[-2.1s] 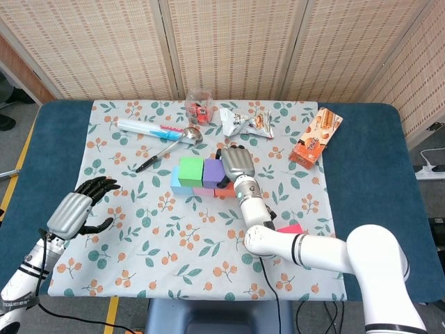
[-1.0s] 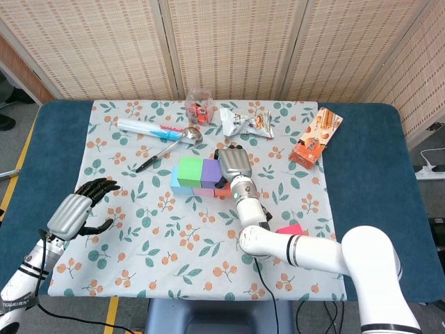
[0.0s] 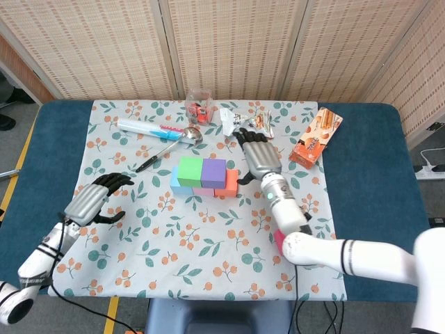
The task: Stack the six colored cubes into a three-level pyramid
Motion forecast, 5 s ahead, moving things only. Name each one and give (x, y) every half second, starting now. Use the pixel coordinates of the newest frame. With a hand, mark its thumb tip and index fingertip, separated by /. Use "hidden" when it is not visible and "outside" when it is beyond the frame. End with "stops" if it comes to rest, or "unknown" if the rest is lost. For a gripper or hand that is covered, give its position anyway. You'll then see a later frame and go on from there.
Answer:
left robot hand: (124, 212)/(133, 183) (150, 209)/(161, 180) (164, 207)/(175, 178) (168, 207)/(178, 178) (157, 207)/(166, 176) (152, 214)/(162, 184) (157, 217)/(169, 189) (160, 219)/(172, 190) stops
right robot hand: (238, 182)/(233, 133) (286, 186)/(287, 133) (307, 187)/(309, 135) (312, 187)/(314, 135) (304, 198)/(302, 148) (271, 211)/(261, 168) (257, 216)/(244, 175) (253, 218)/(240, 177) (249, 217)/(236, 177) stops

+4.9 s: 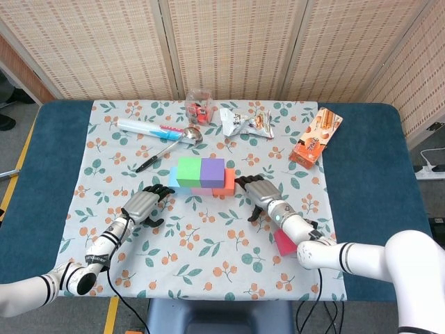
pinkish red cube: (291, 239) (291, 239) (291, 239) (291, 239) (288, 237) (274, 226) (241, 193) (206, 168) (199, 163) stops
left robot hand: (163, 220)/(175, 191) (158, 220)/(169, 191) (127, 206)/(133, 173) (88, 200)/(89, 171) (80, 211)/(80, 183) (82, 214)/(82, 186) (87, 219)/(89, 190) (85, 221)/(88, 193) (83, 221)/(86, 193) stops
right robot hand: (248, 220)/(235, 180) (254, 219)/(240, 179) (295, 223)/(280, 177) (317, 251)/(299, 207) (303, 252)/(285, 216) (285, 240)/(273, 209) (250, 207)/(243, 175) (213, 181)/(206, 150) (204, 174)/(197, 145) stops

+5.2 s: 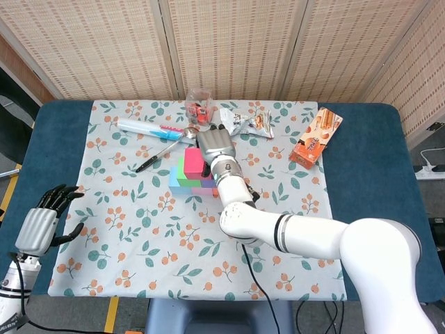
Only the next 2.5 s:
left robot hand: (82, 223)/(84, 195) (83, 223)/(85, 194) (84, 223)/(85, 194) (83, 222)/(85, 194) (83, 221)/(84, 192) (62, 216)/(60, 186)
right robot hand: (202, 175)/(197, 147) (202, 174)/(197, 145) (202, 174)/(197, 146) (201, 175)/(196, 143) (201, 177)/(193, 129) (231, 167)/(225, 115)

